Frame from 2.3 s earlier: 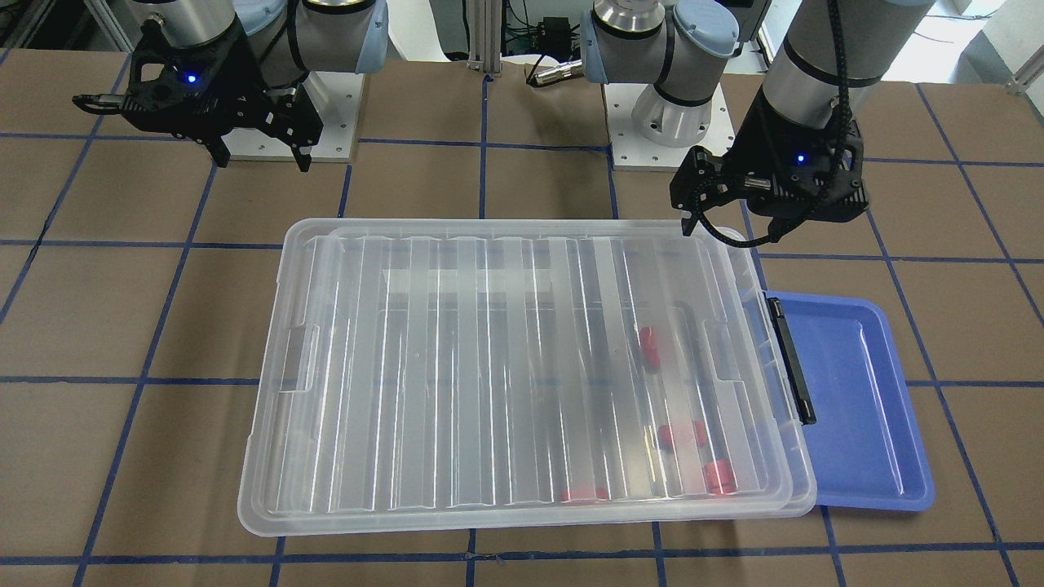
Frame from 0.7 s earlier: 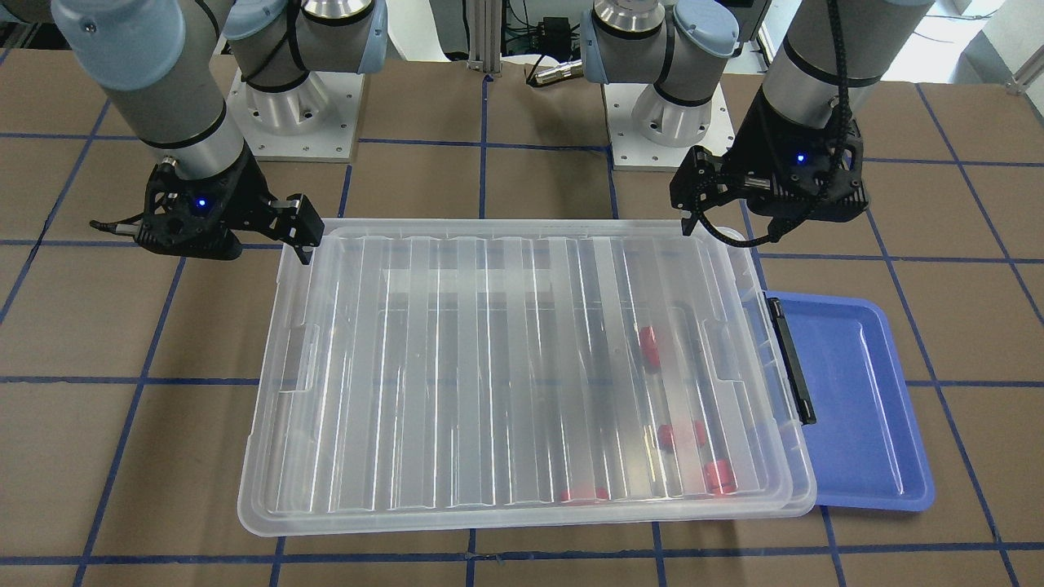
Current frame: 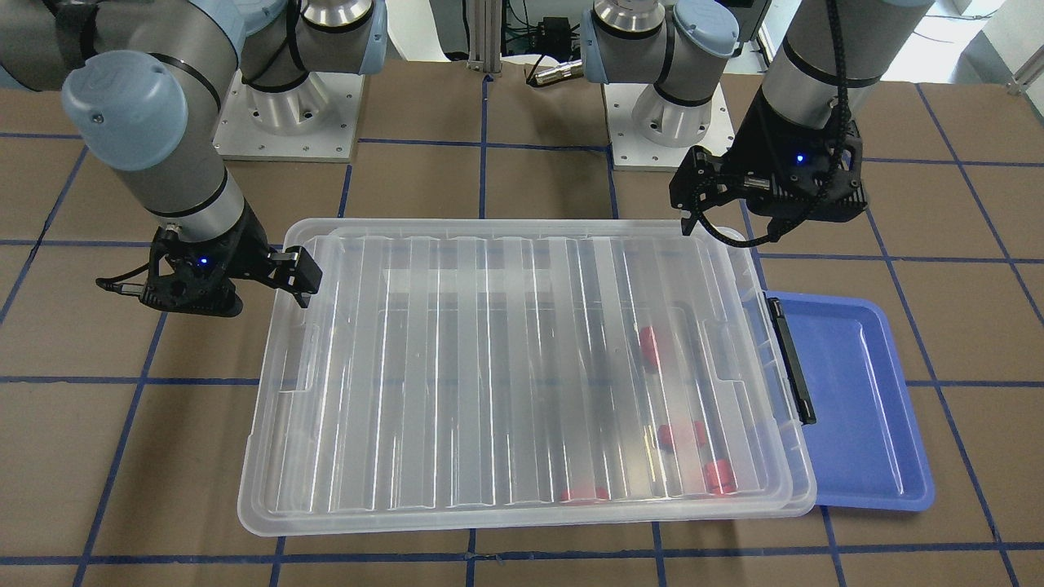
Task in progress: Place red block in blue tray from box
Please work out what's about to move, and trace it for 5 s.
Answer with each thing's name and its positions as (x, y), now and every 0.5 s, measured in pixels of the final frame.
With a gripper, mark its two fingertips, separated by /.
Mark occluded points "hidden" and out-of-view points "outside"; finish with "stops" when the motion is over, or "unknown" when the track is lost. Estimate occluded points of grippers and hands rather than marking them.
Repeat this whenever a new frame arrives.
clear plastic box lid: (522, 372) (505, 372) (487, 372) (461, 372) (428, 372) (401, 370) (375, 369) (358, 368) (353, 368) stops
robot's left gripper: (766, 237)/(688, 231) (766, 237)/(687, 231) (766, 237)/(687, 231) (765, 238)/(687, 232) (764, 240)/(686, 234) (760, 256)/(684, 250) (751, 272)/(678, 267) (733, 285)/(665, 282) (719, 295)/(654, 294) (708, 312)/(646, 313) (683, 324)/(622, 324)
robot's right gripper: (304, 300)/(235, 294) (297, 308)/(229, 301) (265, 315)/(195, 305) (237, 315)/(168, 302) (206, 315)/(135, 301) (186, 313)/(112, 300) (152, 311)/(77, 298) (127, 307)/(52, 294) (126, 302)/(50, 290) (151, 276)/(75, 266) (146, 266)/(67, 259)

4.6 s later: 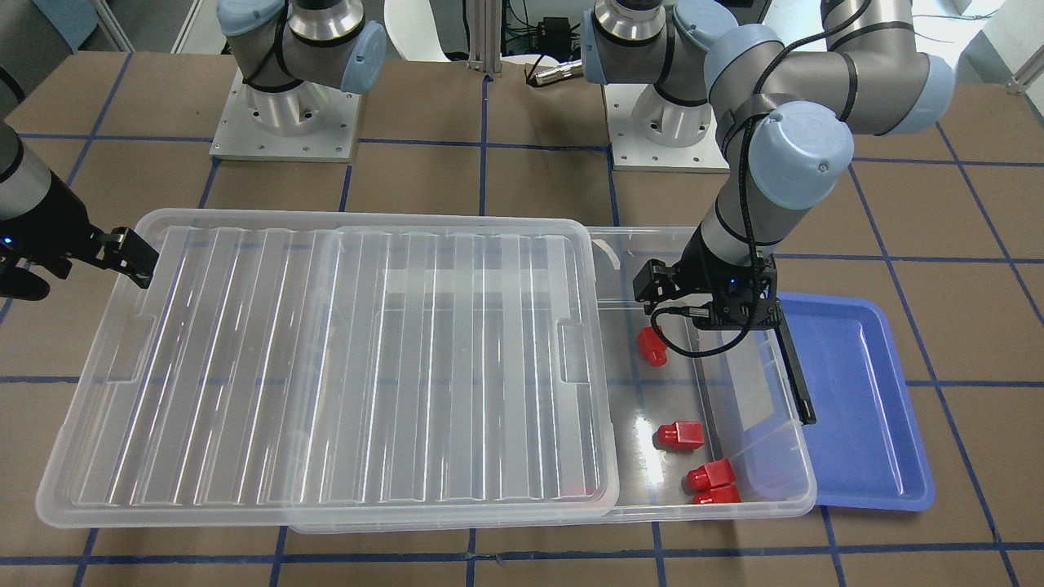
red block: (652, 344) (652, 344) (652, 344) (652, 344) (652, 344) (662, 339) (677, 330) (692, 322) (747, 335) (805, 351) (850, 366)
robot's left gripper: (700, 317)/(638, 317) (682, 326)/(622, 325) (678, 333)/(621, 333) (678, 334)/(622, 336) (675, 341)/(623, 344) (658, 345)/(636, 347) (669, 342)/(648, 345) (695, 318)/(671, 320) (779, 311)/(754, 310) (852, 326)/(829, 322) (857, 366)/(835, 363)
robot's right gripper: (156, 270)/(80, 262) (145, 265)/(66, 258) (142, 265)/(63, 258) (131, 264)/(50, 254) (140, 263)/(61, 254) (142, 263)/(63, 254) (139, 264)/(60, 255) (97, 278)/(16, 271) (81, 293)/outside (96, 301)/(18, 300) (107, 306)/(30, 306)

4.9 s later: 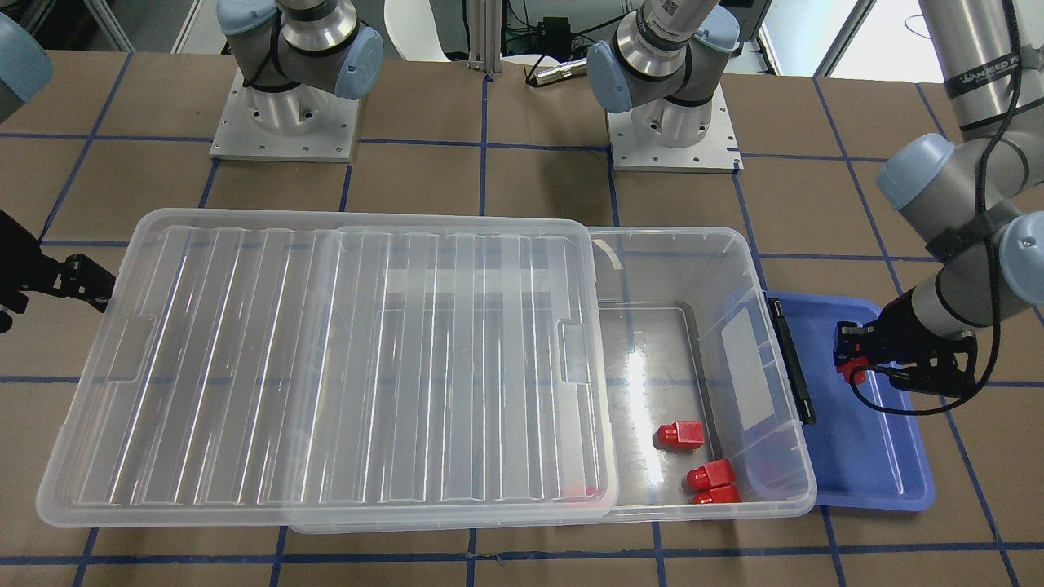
clear plastic box lid: (346, 367) (370, 369) (404, 371) (443, 371) (483, 372) (498, 372) (511, 372) (522, 372) stops
red block: (853, 364) (838, 379) stops
robot's left gripper: (859, 362)/(837, 359) (847, 378)/(826, 375) (864, 382)/(822, 377) (886, 353)/(828, 344) (881, 307)/(812, 296) (810, 271)/(733, 261) (755, 256)/(677, 247) (735, 246)/(656, 240) (724, 242)/(645, 237) stops
robot's right gripper: (104, 305)/(27, 304) (129, 311)/(52, 313) (167, 315)/(92, 316) (204, 317)/(131, 316) (242, 318)/(171, 314) (263, 317)/(193, 312) (269, 316)/(199, 311) (271, 314)/(200, 310) (258, 285)/(184, 281) (253, 220)/(177, 209) (266, 187)/(190, 177)

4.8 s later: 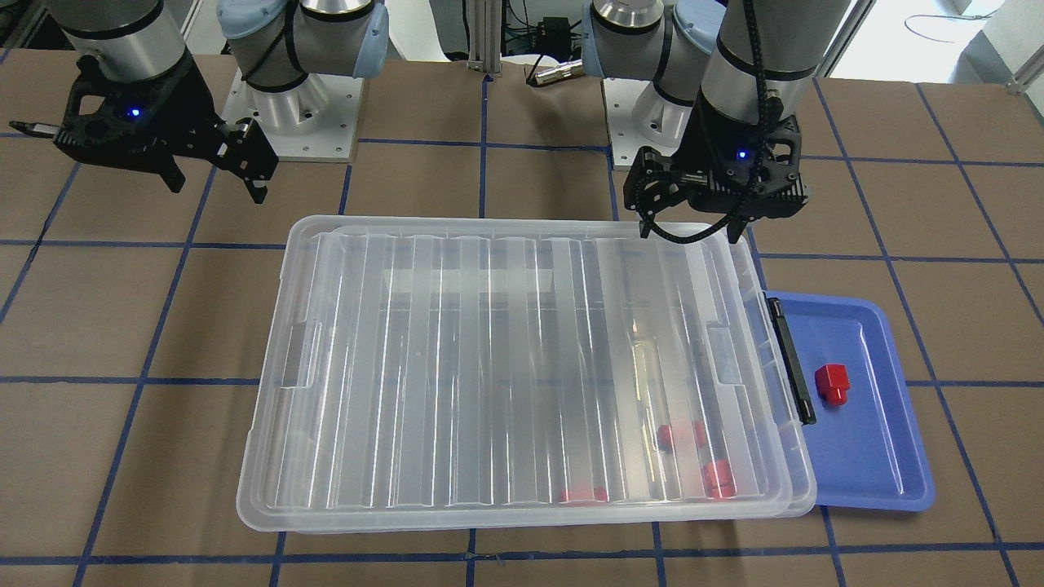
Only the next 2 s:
robot's right gripper: (260, 200)/(185, 189) (282, 182)/(205, 174) (291, 181)/(214, 174) (285, 181)/(207, 174) (283, 181)/(205, 173)

